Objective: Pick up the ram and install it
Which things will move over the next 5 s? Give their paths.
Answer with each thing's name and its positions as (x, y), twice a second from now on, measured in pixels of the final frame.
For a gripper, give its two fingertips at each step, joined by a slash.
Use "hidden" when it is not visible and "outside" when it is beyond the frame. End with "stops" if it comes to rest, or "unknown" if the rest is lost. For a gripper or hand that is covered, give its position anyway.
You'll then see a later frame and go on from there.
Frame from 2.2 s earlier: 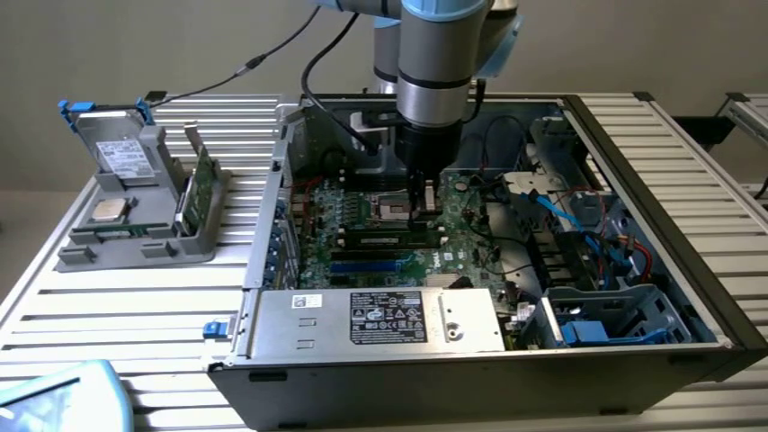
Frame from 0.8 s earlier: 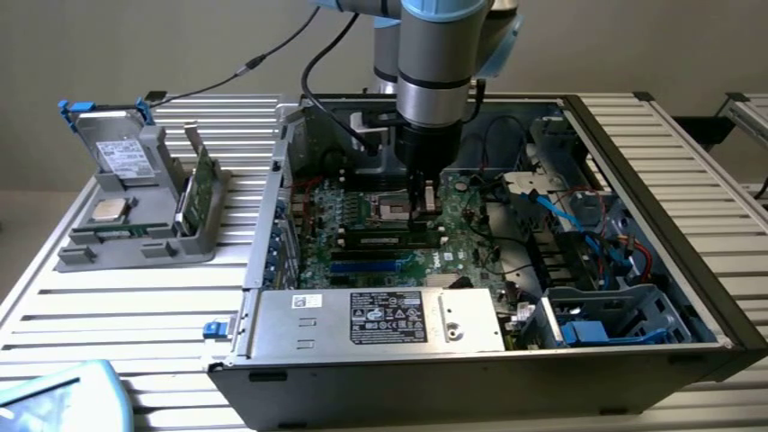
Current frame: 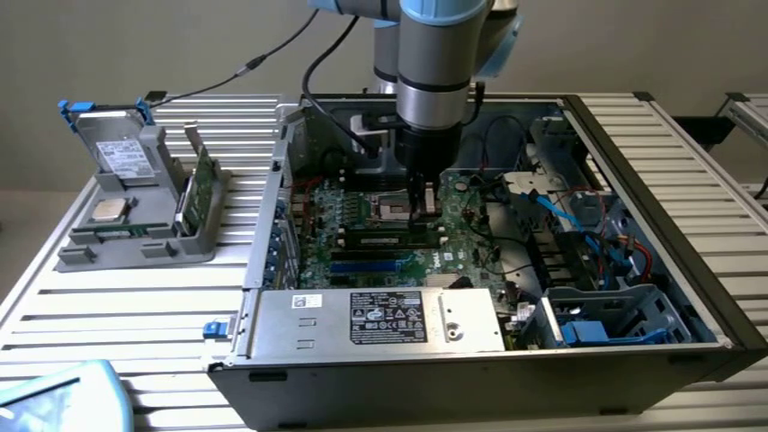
gripper: (416, 231)/(416, 231) (416, 231)/(416, 232) (415, 228)/(415, 229) (408, 230)/(408, 230) (397, 231)/(397, 231) (386, 231)/(386, 232) (374, 231)/(374, 231) stops

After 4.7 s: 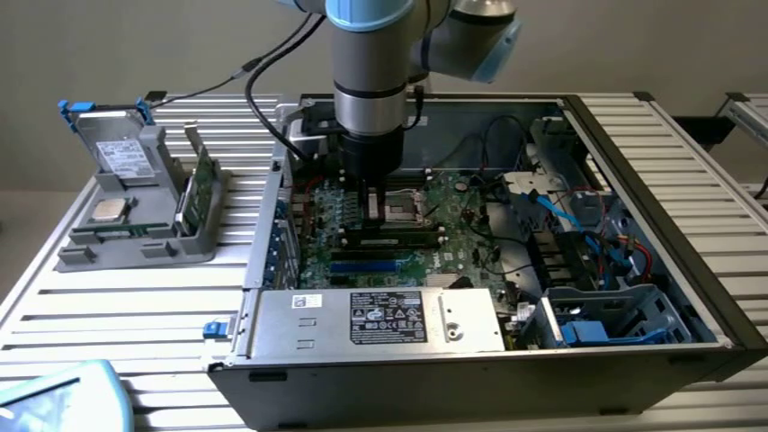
gripper: (369, 233)/(369, 233) (369, 227)/(369, 228) (377, 225)/(377, 225) (391, 223)/(391, 223) (401, 222)/(401, 222) stops

